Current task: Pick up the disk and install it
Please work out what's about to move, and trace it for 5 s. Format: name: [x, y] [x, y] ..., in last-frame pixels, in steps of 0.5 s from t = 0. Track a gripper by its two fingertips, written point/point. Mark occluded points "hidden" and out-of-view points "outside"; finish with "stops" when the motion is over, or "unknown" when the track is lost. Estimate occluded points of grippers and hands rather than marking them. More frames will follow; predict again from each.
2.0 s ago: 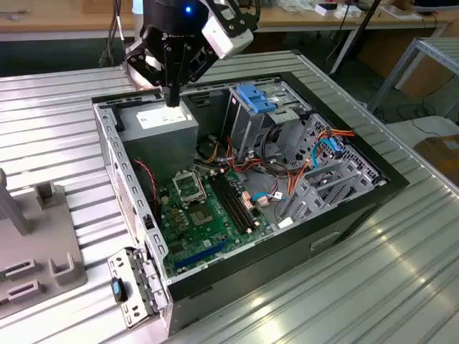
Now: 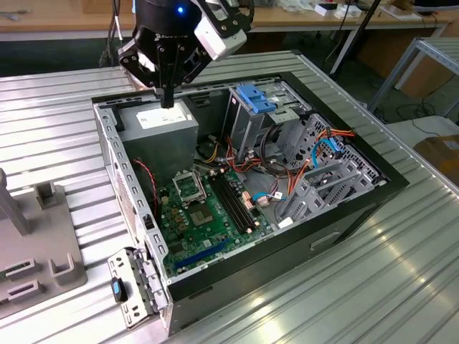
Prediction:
gripper: [169, 104]/[169, 104] [163, 106]/[163, 106] [156, 107]/[156, 107] [149, 109]/[148, 109] [144, 110]/[144, 110] [143, 110]/[143, 110] [143, 110]/[143, 110] [142, 110]/[141, 110] [136, 111]/[135, 111] [131, 112]/[130, 112] [130, 112]/[130, 112]

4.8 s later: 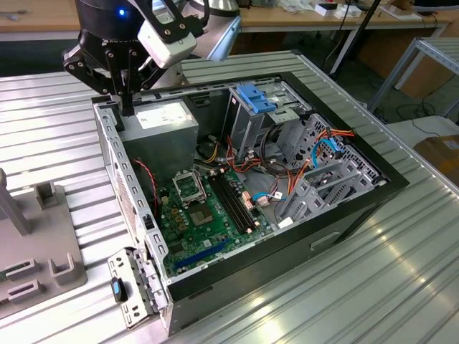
gripper: [130, 112]/[130, 112] [130, 112]/[130, 112] [129, 112]/[128, 113] [123, 114]/[122, 114] [122, 114]/[122, 114] [120, 114]/[119, 114] [113, 116]/[112, 116] [95, 119]/[95, 119] [82, 121]/[81, 121] [68, 124]/[67, 124] [60, 125]/[59, 125]

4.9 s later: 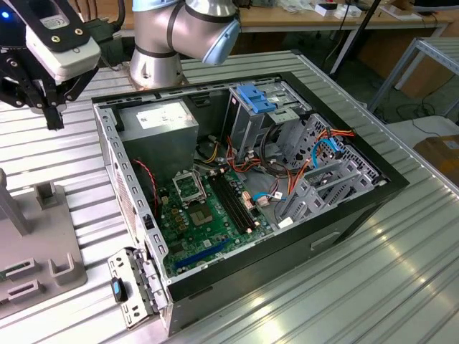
gripper: [61, 125]/[61, 125] [54, 126]/[53, 126] [53, 127]/[53, 127] [53, 127]/[52, 127] [46, 128]/[46, 128] [35, 130]/[35, 130] [32, 130]/[32, 130] [25, 132]/[25, 132] [15, 134]/[15, 134] [3, 136]/[2, 136] outside

